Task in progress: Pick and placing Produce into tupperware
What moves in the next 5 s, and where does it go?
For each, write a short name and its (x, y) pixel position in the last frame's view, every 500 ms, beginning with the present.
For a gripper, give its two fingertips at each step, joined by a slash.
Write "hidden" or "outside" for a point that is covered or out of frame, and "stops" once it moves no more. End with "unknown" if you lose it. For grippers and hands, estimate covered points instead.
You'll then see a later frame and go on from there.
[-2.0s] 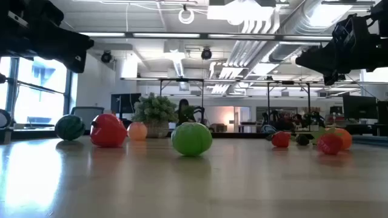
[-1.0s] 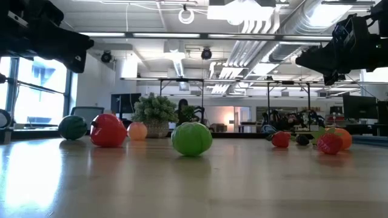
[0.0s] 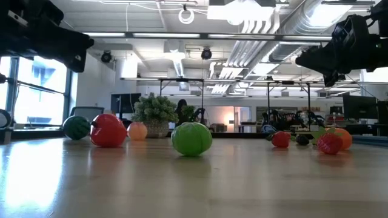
clear plastic tupperware: hidden hidden hidden hidden hidden hidden (21, 127) (49, 127) (57, 128) (83, 128) (131, 129)
light green toy cabbage: (192, 139) (192, 139) (192, 139) (192, 139) (192, 139) (192, 139) (192, 139) (192, 139) (192, 139) (196, 139) (219, 139)
robot's left gripper: (93, 43)/(90, 40) (94, 44)/(91, 41) outside (83, 5)/outside outside outside (68, 136)/(63, 134) (140, 104)/(138, 101) (105, 121)/(99, 120) (151, 138)/(148, 139) (181, 127)/(180, 127)
robot's right gripper: (296, 63)/(296, 63) (295, 52)/(295, 52) (297, 42)/(297, 42) (299, 40)/(299, 40) (299, 43)/(299, 43) (299, 45)/(299, 46) (299, 48)/(299, 48) (299, 49)/(299, 49) (299, 53)/(299, 53) (298, 56)/(298, 57) (299, 60)/(298, 61)

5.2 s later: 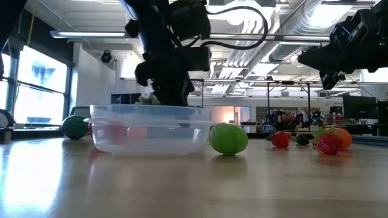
clear plastic tupperware: (151, 130) (174, 130) (178, 130) stops
light green toy cabbage: (229, 139) (237, 140) stops
robot's left gripper: (190, 124)/(189, 124) (208, 114)/(208, 114) (210, 73)/(210, 72) (170, 21)/(169, 19) (131, 47)/(131, 45) (116, 39)/(114, 37) (115, 40)/(113, 38) (115, 40)/(113, 38) (111, 47)/(109, 44) stops
robot's right gripper: (298, 61)/(298, 61) (298, 61)/(298, 62) (298, 61)/(298, 62) (298, 63)/(298, 63) (296, 64)/(296, 64) (294, 66)/(294, 66) (293, 71)/(295, 75) (279, 83)/(283, 84) (277, 101)/(282, 101) (283, 124)/(292, 122) (282, 133)/(292, 132)

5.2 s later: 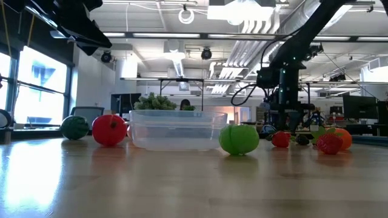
small red berry with green leaves: (285, 137) (285, 137) (285, 137) (285, 137) (285, 137) (285, 137) (283, 135) (281, 133) (276, 124) (239, 44) (207, 24)
robot's right gripper: (282, 135)/(292, 135) (282, 139)/(291, 138) (282, 139)/(290, 138) (281, 139)/(288, 139) (282, 143)/(289, 143) (282, 143)/(288, 143) (282, 144)/(288, 143) (282, 143)/(286, 143) (269, 124)/(273, 125) (233, 36)/(233, 43) (201, 20)/(200, 27)

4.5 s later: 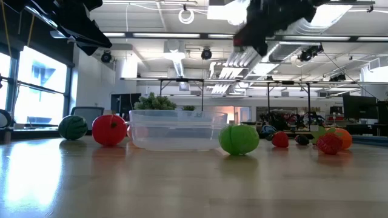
small red berry with green leaves: (239, 44) (207, 24) (188, 100) (191, 127) (194, 130) (192, 136) stops
robot's right gripper: (233, 36)/(233, 43) (201, 20)/(200, 27) (180, 104)/(180, 107) (189, 131)/(189, 132) (191, 132)/(191, 133) (191, 131)/(191, 132) (211, 84)/(212, 86) (261, 72)/(264, 74) (288, 109)/(296, 111) (298, 127)/(307, 130) (299, 134)/(307, 134)

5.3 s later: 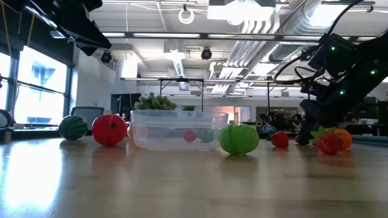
small dark red berry: (300, 139) (300, 139) (300, 139) (299, 138) (284, 116) (254, 49) (220, 47) (190, 100) (197, 118) (200, 121) (201, 122)
robot's right gripper: (299, 138)/(306, 138) (297, 145)/(304, 143) (298, 144)/(302, 143) (297, 141)/(300, 141) (283, 126)/(286, 127) (246, 49)/(246, 52) (209, 22)/(209, 25) (189, 106)/(190, 107) (194, 121)/(195, 121) (199, 125)/(200, 125) (200, 126)/(201, 126)

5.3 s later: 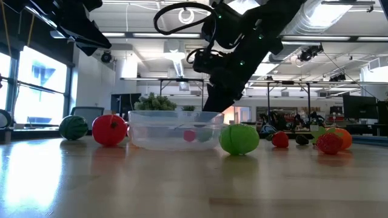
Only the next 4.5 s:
small dark red berry: (201, 122) (203, 131) (207, 138) stops
robot's right gripper: (199, 125)/(200, 125) (198, 124)/(199, 124) (198, 124)/(199, 124) (210, 68)/(211, 69) (257, 44)/(260, 45) (308, 90)/(313, 92) (320, 102)/(328, 103) (326, 106)/(337, 108) (326, 124)/(343, 128) (325, 136)/(342, 141)

